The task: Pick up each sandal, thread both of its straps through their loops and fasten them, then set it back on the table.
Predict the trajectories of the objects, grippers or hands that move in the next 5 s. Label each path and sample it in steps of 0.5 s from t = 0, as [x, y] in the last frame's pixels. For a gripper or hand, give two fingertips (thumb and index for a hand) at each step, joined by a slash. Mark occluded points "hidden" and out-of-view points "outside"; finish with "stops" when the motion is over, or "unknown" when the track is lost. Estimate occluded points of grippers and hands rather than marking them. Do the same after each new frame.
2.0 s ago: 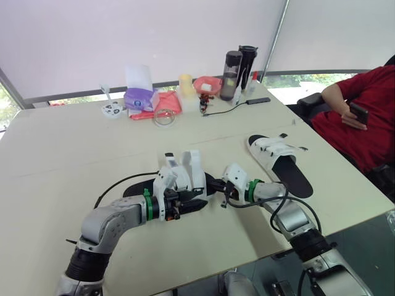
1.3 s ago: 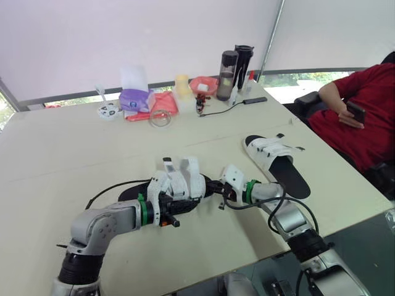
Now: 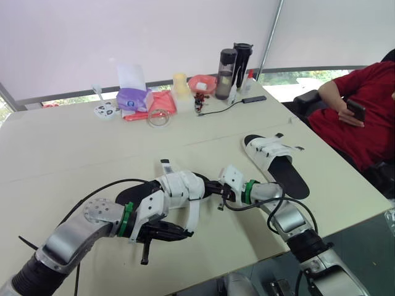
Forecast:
left gripper: [190, 235]/[189, 232] [201, 231]/[201, 226] [196, 211]/[190, 199] [200, 222]/[190, 206] [207, 207]/[197, 198] [206, 187]/[197, 185] [204, 171]/[195, 172] [200, 157]/[190, 160] [175, 214]/[178, 187] [181, 215]/[187, 195] [190, 216]/[194, 203]

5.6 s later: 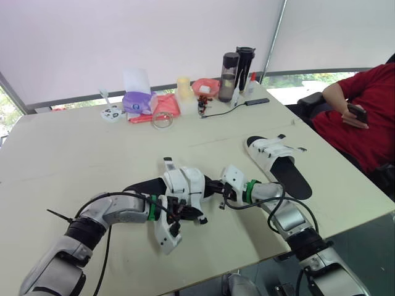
left gripper: [202, 216]/[202, 213] [198, 193]/[197, 191] [194, 171]/[192, 169] [191, 158]/[189, 156] [189, 160]/[187, 157] [186, 157]/[184, 154] [183, 159]/[181, 157] [178, 164]/[171, 159] [172, 169]/[158, 160] [170, 178]/[153, 166] [175, 193]/[160, 180]
right gripper: [206, 183]/[206, 187] [204, 182]/[204, 187] [202, 182]/[203, 187] [201, 181]/[202, 186] [201, 181]/[201, 186] [200, 181]/[201, 186] [200, 181]/[201, 186] [204, 181]/[205, 186] [209, 181]/[210, 185] [216, 186]/[216, 189] [225, 199]/[225, 202]
human hand: [360, 107]/[368, 128] [358, 106]/[366, 127] [355, 106]/[364, 126] [354, 106]/[363, 126] [355, 107]/[362, 127] [353, 106]/[361, 126] [353, 106]/[360, 127] [361, 105]/[369, 127] [371, 103]/[380, 126] [379, 101]/[387, 125] [382, 99]/[389, 123]

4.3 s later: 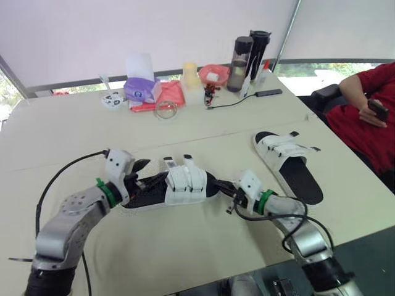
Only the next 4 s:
white sandal with black insole: [171, 188] [171, 187] [171, 187] [170, 184] [170, 170] [160, 160] [155, 168] stops
left gripper: [169, 172]/[151, 160] [173, 187]/[157, 174] [181, 196]/[167, 185] [197, 184]/[184, 178] [195, 162]/[185, 161] [178, 140]/[171, 141] [167, 146]/[160, 147] [178, 152]/[160, 156] [177, 186]/[154, 186]
right gripper: [212, 181]/[213, 184] [221, 194]/[222, 197] [229, 205]/[229, 207] [231, 208]/[231, 210] [233, 202]/[233, 204] [234, 184]/[233, 186] [235, 183]/[234, 185] [236, 187]/[235, 189] [237, 189]/[236, 191]

